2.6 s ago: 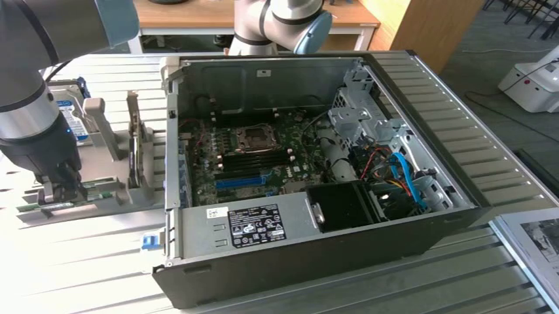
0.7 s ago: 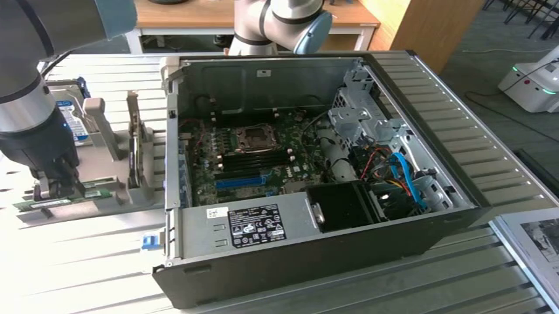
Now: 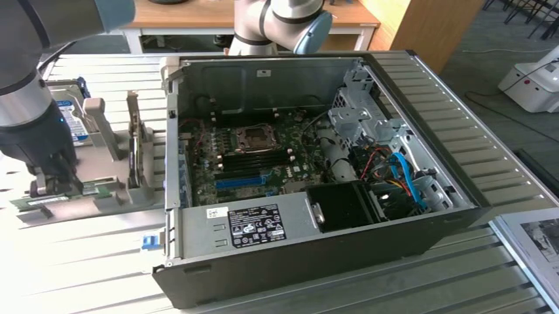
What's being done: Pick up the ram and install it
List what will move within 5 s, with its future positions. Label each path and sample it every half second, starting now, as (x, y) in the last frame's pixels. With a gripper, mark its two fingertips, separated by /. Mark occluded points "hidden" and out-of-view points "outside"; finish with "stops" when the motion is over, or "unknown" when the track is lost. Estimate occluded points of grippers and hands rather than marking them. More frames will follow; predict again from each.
green RAM stick: (59, 197) (58, 195) (56, 193) (55, 192) (53, 190) (52, 189) (51, 187) (49, 186) (48, 184) stops
black robot gripper: (74, 194)/(74, 190) (73, 191)/(73, 188) (71, 190)/(71, 186) (70, 188)/(70, 185) (69, 187)/(69, 183) (67, 185)/(67, 182) (66, 184)/(66, 180) (65, 182)/(65, 179) (63, 181)/(63, 177) stops

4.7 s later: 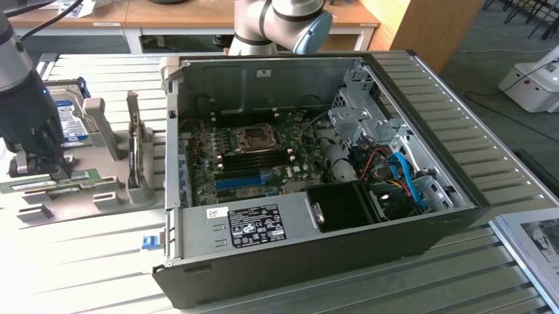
green RAM stick: (46, 182) (45, 181) (44, 180) (43, 178) (41, 175) (40, 173) (39, 171) (37, 169) (36, 167) (34, 165) (33, 164)
black robot gripper: (61, 179)/(61, 175) (60, 177)/(60, 174) (60, 176)/(60, 172) (58, 174)/(58, 170) (57, 171)/(57, 167) (55, 168)/(55, 165) (53, 167)/(53, 163) (51, 165)/(51, 161) (50, 163)/(50, 160) (48, 161)/(48, 158) (47, 159)/(47, 156)

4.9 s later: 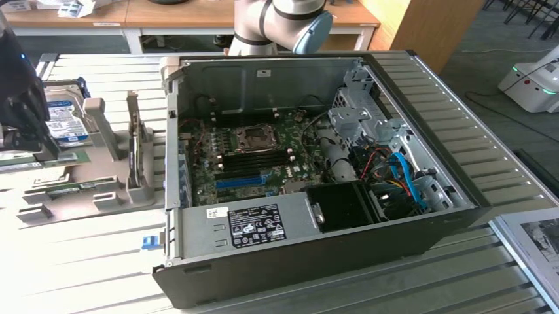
green RAM stick: (33, 164) (32, 162) (30, 160) (29, 158) (27, 156) (26, 154) (25, 152) (24, 150) (22, 147) (20, 144) (18, 141)
black robot gripper: (47, 160)/(47, 156) (46, 157)/(46, 154) (44, 156)/(44, 152) (43, 154)/(43, 150) (41, 152)/(41, 149) (40, 150)/(40, 147) (39, 148)/(39, 145) (38, 146)/(38, 142) (35, 143)/(35, 139) (33, 140)/(33, 137) (31, 137)/(31, 134)

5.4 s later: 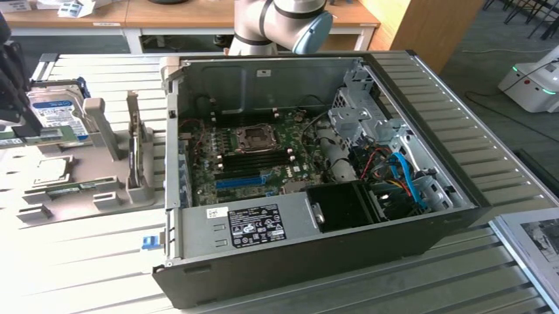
green RAM stick: (16, 139) (14, 135) (11, 133) (10, 131) (8, 129) (7, 128) (7, 127) (10, 127) (12, 126) (16, 126) (19, 126)
black robot gripper: (29, 135)/(29, 132) (26, 132)/(26, 128) (24, 129)/(24, 126) (22, 127)/(22, 123) (20, 124)/(21, 121) (19, 123)/(20, 120) (20, 123)/(21, 119) (22, 122)/(23, 119) (26, 122)/(27, 118) (29, 122)/(30, 118) (33, 121)/(34, 118)

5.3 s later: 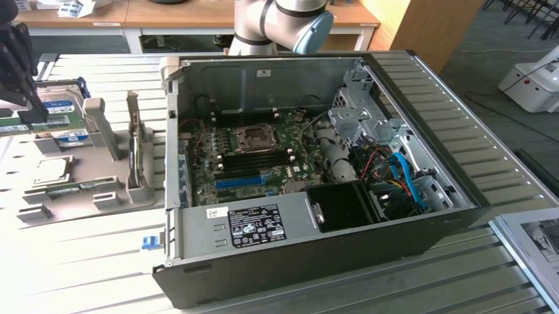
green RAM stick: (21, 126) (26, 125) (32, 125) (37, 124) (43, 124) (47, 124) (52, 123) (56, 123) (60, 123) (64, 122) (66, 122)
black robot gripper: (35, 121)/(36, 118) (41, 121)/(42, 117) (47, 120)/(47, 117) (52, 120)/(53, 116) (58, 120)/(59, 116) (64, 119)/(65, 116) (69, 119)/(70, 116) (75, 119)/(75, 115) (80, 118)/(81, 115) (85, 118)/(86, 114) (87, 118)/(88, 114)

